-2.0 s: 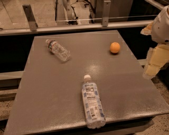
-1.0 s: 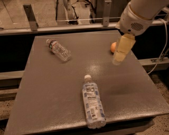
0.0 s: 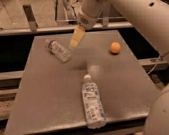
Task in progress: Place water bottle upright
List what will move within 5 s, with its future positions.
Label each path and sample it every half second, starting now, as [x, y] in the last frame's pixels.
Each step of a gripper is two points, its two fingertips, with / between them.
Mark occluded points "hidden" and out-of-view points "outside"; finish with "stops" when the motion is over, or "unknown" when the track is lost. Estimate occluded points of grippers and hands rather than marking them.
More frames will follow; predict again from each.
clear water bottle with narrow red-trimmed label: [59, 51] [59, 51] [59, 51] [59, 51] [59, 51] [59, 50] [60, 50] [63, 47] [66, 43] [69, 37] [74, 32]
robot gripper with yellow fingers: [72, 49]/[86, 26] [58, 47]/[80, 27] [49, 48]/[74, 29] [42, 50]/[68, 32] [35, 52]/[63, 35] [41, 55]/[65, 39] [50, 55]/[64, 44] [56, 51]/[65, 43] [58, 46]/[66, 38] [60, 40]/[67, 33] [64, 34]/[71, 28]

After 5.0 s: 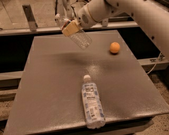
clear water bottle with narrow red-trimmed label: [74, 32] [85, 29] [95, 30] [101, 35] [106, 40] [111, 44] [117, 47] [121, 49] [123, 50] [121, 52] [121, 53]
robot gripper with yellow fingers: [64, 34]/[71, 28] [75, 32]/[80, 24] [86, 33]/[91, 24] [93, 38]/[97, 29] [99, 43]/[102, 34] [105, 48]/[108, 38] [111, 50]/[115, 41] [114, 52]/[119, 43] [116, 54]/[120, 44] [115, 55]/[119, 46] [118, 61]/[121, 44]

